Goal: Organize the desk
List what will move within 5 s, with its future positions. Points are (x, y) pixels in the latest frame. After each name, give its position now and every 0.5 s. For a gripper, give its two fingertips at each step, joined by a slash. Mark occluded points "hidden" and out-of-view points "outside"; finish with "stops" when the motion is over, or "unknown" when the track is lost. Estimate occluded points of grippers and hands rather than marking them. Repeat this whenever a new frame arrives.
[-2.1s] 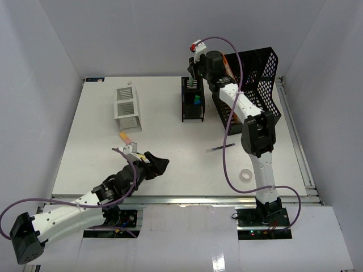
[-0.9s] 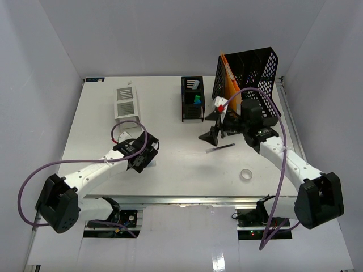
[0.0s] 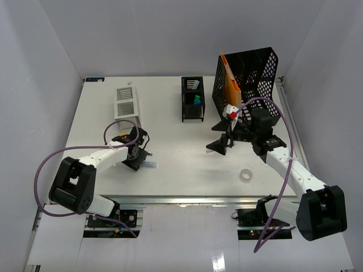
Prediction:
blue highlighter: (145, 164) (148, 168) (168, 147) (186, 104) (191, 77) (192, 74) (193, 78) (194, 82) stops
robot's left gripper: (139, 167)/(144, 159) (144, 167)/(147, 163) (167, 151)/(170, 150) (190, 84)/(194, 86) (190, 71)/(193, 72) (188, 76)/(192, 77) (180, 69)/(190, 72) (145, 114)/(152, 111) (133, 153)/(139, 143) (132, 156)/(137, 148) (133, 157)/(137, 150)
robot's right gripper: (206, 146)/(211, 129) (206, 148)/(210, 131) (206, 150)/(209, 134) (212, 146)/(216, 130) (217, 143)/(222, 127) (218, 142)/(223, 126) (221, 140)/(228, 124) (229, 140)/(238, 127) (230, 142)/(240, 129) stops

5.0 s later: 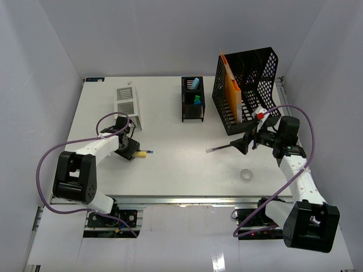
yellow highlighter: (135, 154) (133, 158) (133, 160) (154, 155) (189, 154) (203, 145) (205, 133) (203, 107) (193, 75) (188, 71) (188, 72)
robot's left gripper: (133, 157)/(137, 150) (131, 163)/(135, 157) (133, 162)/(136, 158) (142, 157)/(145, 154) (189, 156)/(192, 157) (205, 144)/(208, 146) (206, 143)/(208, 145) (174, 129)/(188, 135) (148, 148)/(162, 146) (143, 153)/(157, 148) (144, 154)/(157, 149)
robot's right gripper: (230, 142)/(240, 129) (230, 142)/(241, 129) (231, 142)/(241, 129) (227, 145)/(235, 131) (207, 136)/(213, 128) (201, 131)/(209, 131) (202, 132)/(204, 131) (198, 95)/(200, 94) (189, 68)/(192, 67) (185, 63)/(187, 61) (186, 64)/(189, 62)

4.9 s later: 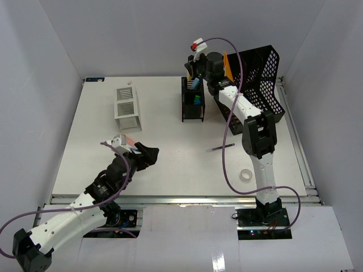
yellow highlighter: (189, 74) (187, 67) hidden hidden hidden (187, 83) stops
orange highlighter: (128, 140) (128, 140) (128, 140) (128, 140) hidden (128, 140) (129, 140) (128, 141) (127, 143) (125, 147) (122, 148)
thin blue pen: (139, 151) (139, 151) (139, 151) (139, 151) hidden (139, 151) (139, 151) (138, 154) stops
robot's left gripper: (143, 153)/(157, 149) (143, 154)/(157, 149) (143, 156)/(156, 151) (142, 157)/(156, 152) (144, 154)/(159, 149) (138, 146)/(151, 137) (123, 149)/(133, 139) (125, 147)/(134, 138) (126, 150)/(131, 145) (124, 153)/(130, 147) (118, 155)/(126, 148)
robot's right gripper: (186, 65)/(188, 63) (181, 59)/(184, 57) (179, 68)/(182, 66) (181, 75)/(184, 73) (180, 81)/(193, 72) (190, 110)/(198, 91) (207, 150)/(208, 134) (210, 148)/(212, 132) (211, 147)/(213, 131) stops

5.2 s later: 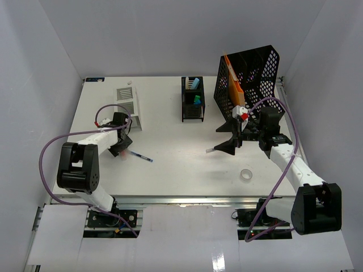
orange highlighter: (120, 148) (122, 150) (143, 144) (189, 154) (195, 148) (197, 146) (196, 143) (197, 135) (196, 112) (194, 80) (192, 75)
robot's left gripper: (116, 153)/(125, 147) (116, 154)/(120, 151) (142, 144)/(145, 142) (190, 153)/(193, 155) (197, 145)/(200, 147) (197, 144)/(200, 146) (197, 140)/(200, 142) (197, 137)/(201, 140) (184, 127)/(197, 134) (152, 145)/(167, 146) (146, 156)/(160, 153)
robot's right gripper: (214, 147)/(215, 130) (214, 147)/(216, 130) (214, 147)/(215, 132) (199, 133)/(204, 128) (195, 133)/(205, 133) (197, 134)/(200, 134) (194, 135)/(200, 135) (195, 134)/(198, 134) (194, 110)/(197, 108) (192, 72)/(196, 70) (189, 73)/(193, 71)

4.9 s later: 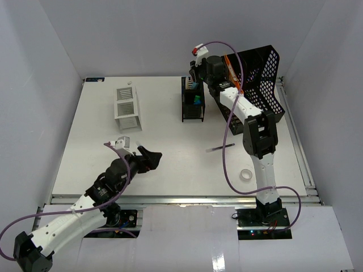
orange highlighter: (193, 74) (189, 83) stops
thin blue pen: (145, 152) (145, 152) hidden hidden hidden (145, 152) (161, 154) (177, 155) (188, 155) (196, 153) (201, 150)
robot's left gripper: (147, 156)/(161, 153) (147, 159)/(161, 154) (149, 158)/(162, 152) (142, 159)/(152, 153) (143, 160)/(151, 155) (147, 157)/(148, 157) (155, 163)/(156, 162) (179, 163)/(179, 163) (188, 157)/(188, 157) (196, 158)/(196, 158) (201, 155)/(202, 155)
robot's right gripper: (190, 71)/(193, 70) (187, 82)/(199, 76) (199, 80)/(214, 69) (204, 147)/(207, 133) (214, 153)/(217, 138) (215, 152)/(219, 138) (217, 153)/(220, 139) (218, 154)/(220, 140) (217, 143)/(218, 131) (211, 139)/(212, 130) (200, 134)/(207, 129)

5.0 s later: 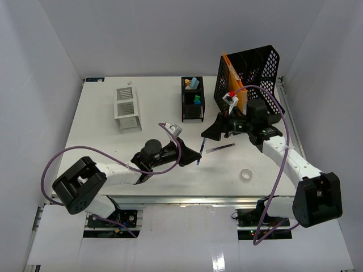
thin blue pen: (201, 150) (203, 147) (199, 134) (189, 121) (153, 105) (133, 99) (131, 106) hidden hidden hidden hidden
robot's left gripper: (201, 155)/(201, 156) (203, 151)/(204, 152) (198, 147)/(208, 154) (170, 131)/(184, 140) (143, 135)/(159, 139) (136, 139)/(152, 141) (134, 140)/(150, 142) (144, 144)/(159, 147) (186, 156)/(197, 166) (208, 143)/(215, 154) (216, 145)/(220, 152)
robot's right gripper: (201, 134)/(208, 129) (200, 133)/(202, 132) (199, 132)/(200, 131) (184, 105)/(185, 104) (143, 97)/(144, 95) (124, 84)/(125, 82) (125, 98)/(127, 95) (131, 109)/(138, 93) (214, 129)/(219, 113) (236, 150)/(243, 135) (238, 150)/(245, 134)

